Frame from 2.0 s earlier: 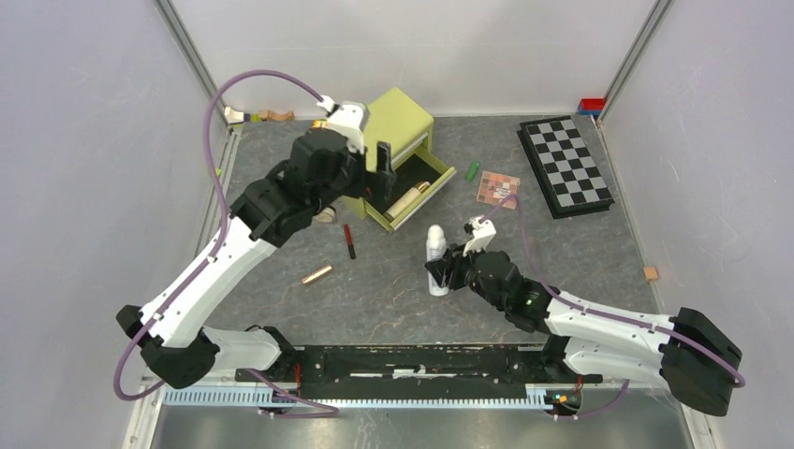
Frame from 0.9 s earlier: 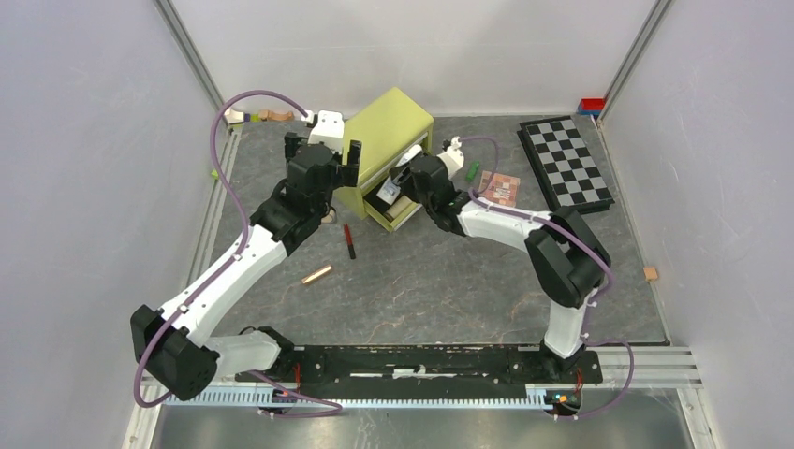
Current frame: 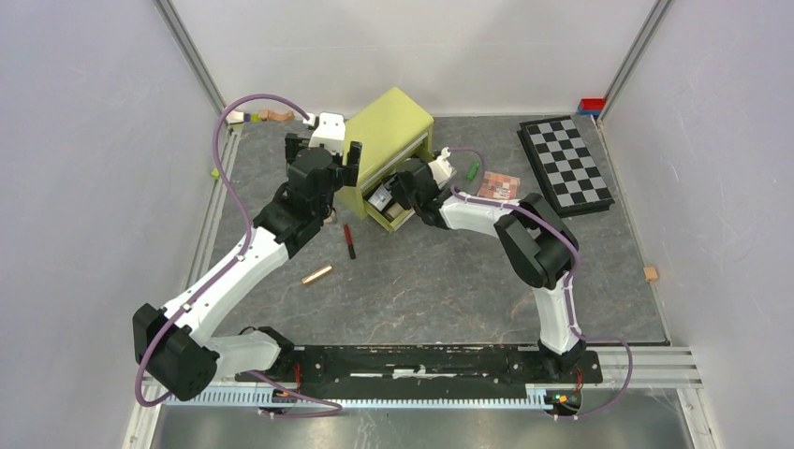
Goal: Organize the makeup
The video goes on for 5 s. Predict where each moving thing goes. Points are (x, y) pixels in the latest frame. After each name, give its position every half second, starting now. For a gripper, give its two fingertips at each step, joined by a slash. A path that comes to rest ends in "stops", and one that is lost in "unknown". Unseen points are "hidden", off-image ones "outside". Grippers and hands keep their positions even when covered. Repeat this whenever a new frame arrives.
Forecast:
robot's left gripper: (305, 150)/(346, 155) (305, 150)/(346, 155) (305, 150)/(346, 155) (307, 155)/(347, 160) (299, 175)/(340, 176) (291, 220)/(330, 217) (294, 234)/(331, 228) (297, 220)/(331, 211) (299, 214)/(331, 207) (306, 213)/(336, 207) (313, 212)/(338, 206)
robot's right gripper: (386, 180)/(394, 189) (381, 178)/(392, 190) (390, 163)/(403, 174) (444, 201)/(464, 203) (471, 257)/(492, 254) (470, 284)/(489, 280) (469, 285)/(489, 282) (467, 282)/(486, 278) (464, 280)/(483, 275) stops

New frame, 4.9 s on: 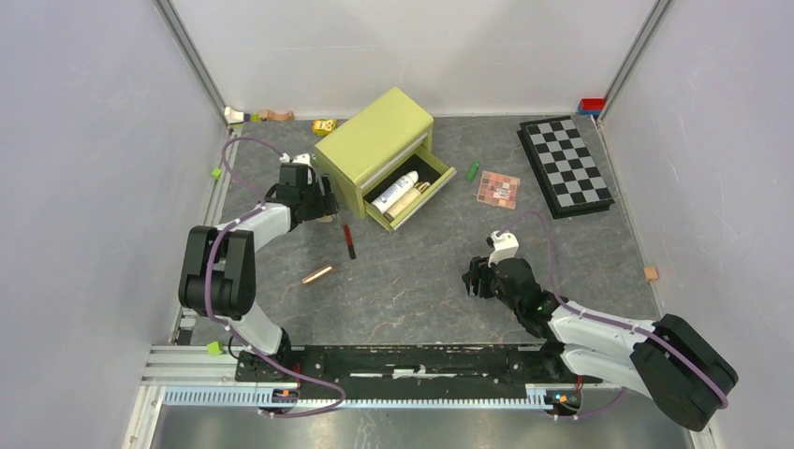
round powder jar: (325, 213) (325, 213) (320, 205) (331, 210) (337, 210) (344, 211) (346, 233) (349, 257) (351, 266) (354, 271) (335, 241)
robot's left gripper: (313, 211)/(337, 206) (314, 214)/(337, 209) (310, 207)/(331, 201) (318, 206)/(336, 198) (328, 213)/(336, 199) (342, 209)/(349, 203) (340, 215)/(351, 240) (347, 243)/(354, 277) (349, 248)/(354, 281) (352, 253)/(357, 286) (332, 221)/(348, 247)
robot's right gripper: (462, 278)/(481, 274) (462, 278)/(480, 273) (463, 280)/(481, 275) (450, 276)/(467, 268) (435, 256)/(451, 241) (431, 257)/(448, 239) (441, 256)/(460, 238) (443, 258)/(462, 240) (444, 243)/(468, 229) stops

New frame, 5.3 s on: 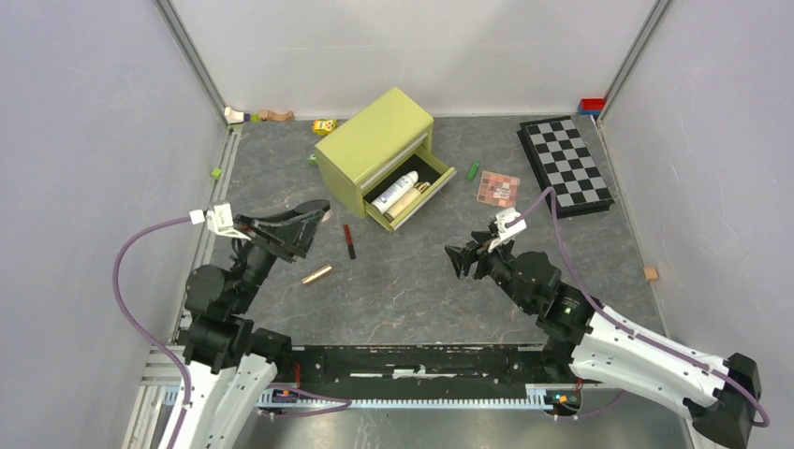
round powder jar: (315, 211) (308, 212) (301, 212) (298, 212) (292, 213) (291, 213) (292, 215) (302, 215) (330, 201) hidden (457, 294)
robot's left gripper: (307, 205)/(322, 208) (316, 223)/(317, 207) (303, 218)/(294, 200) (301, 218)/(288, 201) (296, 218)/(283, 202) (297, 219)/(283, 203) (294, 219)/(281, 203) (301, 223)/(289, 207) (307, 226)/(291, 203) (289, 215)/(307, 189) (279, 200)/(314, 192)
robot's right gripper: (444, 246)/(468, 233) (397, 237)/(419, 214) (330, 221)/(352, 189) (291, 226)/(314, 191) (281, 229)/(302, 193) (276, 229)/(295, 195) (277, 221)/(299, 193) (287, 225)/(307, 201) (316, 204)/(338, 184) (396, 203)/(420, 188) (449, 291)/(468, 275)

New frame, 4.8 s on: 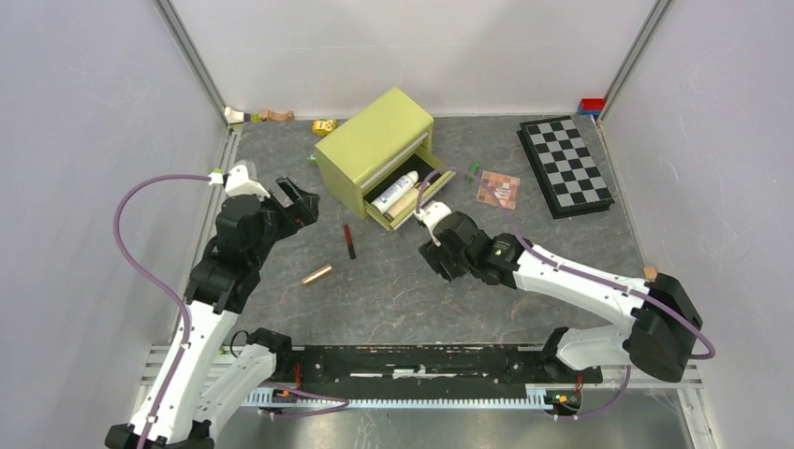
round powder jar: hidden (458, 295) (461, 296) (469, 296) hidden hidden hidden hidden hidden (426, 170) (424, 171)
robot's left gripper: (284, 210)/(316, 195) (276, 195)/(314, 191) (272, 208)/(311, 206) stops
robot's right gripper: (438, 268)/(457, 252) (448, 302)/(472, 281) (453, 299)/(482, 285) (456, 294)/(485, 284) (457, 294)/(479, 284) (426, 210)/(447, 200) (416, 169)/(435, 160) (414, 164)/(433, 156) (413, 165)/(434, 157) (411, 163)/(438, 154) (421, 163)/(428, 161)

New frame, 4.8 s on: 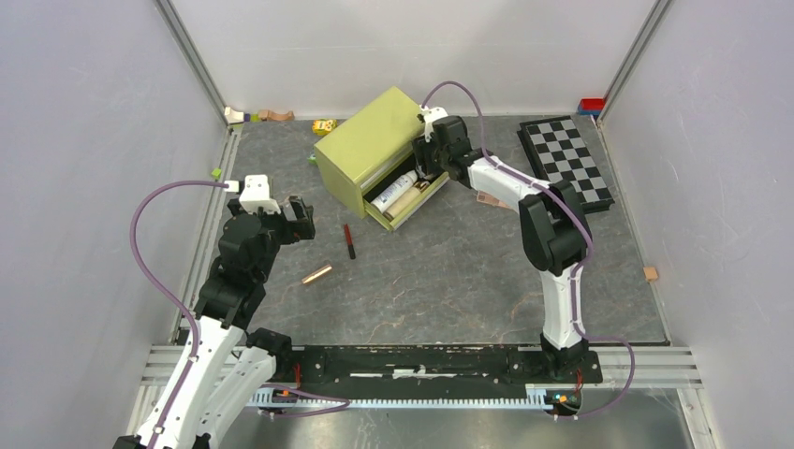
robot's left gripper: (271, 207)/(309, 206) (271, 207)/(310, 206) (271, 207)/(310, 206) (272, 207)/(310, 206) (272, 207)/(310, 206) (273, 208)/(311, 206) (273, 208)/(311, 206) (273, 208)/(311, 206) (289, 230)/(322, 222) (299, 259)/(329, 249) (307, 265)/(338, 257)
robot's right gripper: (418, 166)/(435, 160) (420, 165)/(421, 164) (416, 172)/(417, 172) (409, 172)/(412, 171) (399, 172)/(400, 171) (406, 178)/(408, 177) (417, 168)/(442, 157) (453, 207)/(485, 198) (458, 247)/(489, 237) (452, 262)/(480, 251) (450, 263)/(478, 253)

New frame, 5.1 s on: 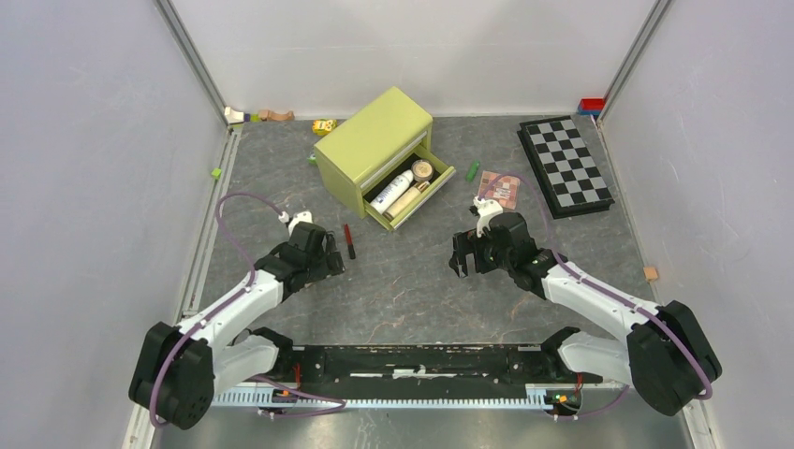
gold lipstick tube: hidden (324, 279) (340, 277) (400, 294) (413, 298) (410, 297) (410, 296) (415, 298) (421, 298) (426, 299) hidden
robot's left gripper: (307, 272)/(338, 264) (316, 279)/(338, 273) (335, 278)/(342, 277) (402, 296)/(409, 298) (410, 296)/(427, 302) (383, 246)/(410, 253) (307, 222)/(341, 223) (302, 232)/(337, 236) (299, 232)/(333, 234) stops
robot's right gripper: (450, 263)/(477, 253) (449, 265)/(477, 254) (449, 265)/(477, 255) (458, 261)/(488, 258) (470, 265)/(502, 268) (446, 268)/(478, 273) (390, 279)/(424, 283) (398, 291)/(431, 297) (410, 295)/(433, 299) (427, 292)/(433, 293) (429, 230)/(436, 232)

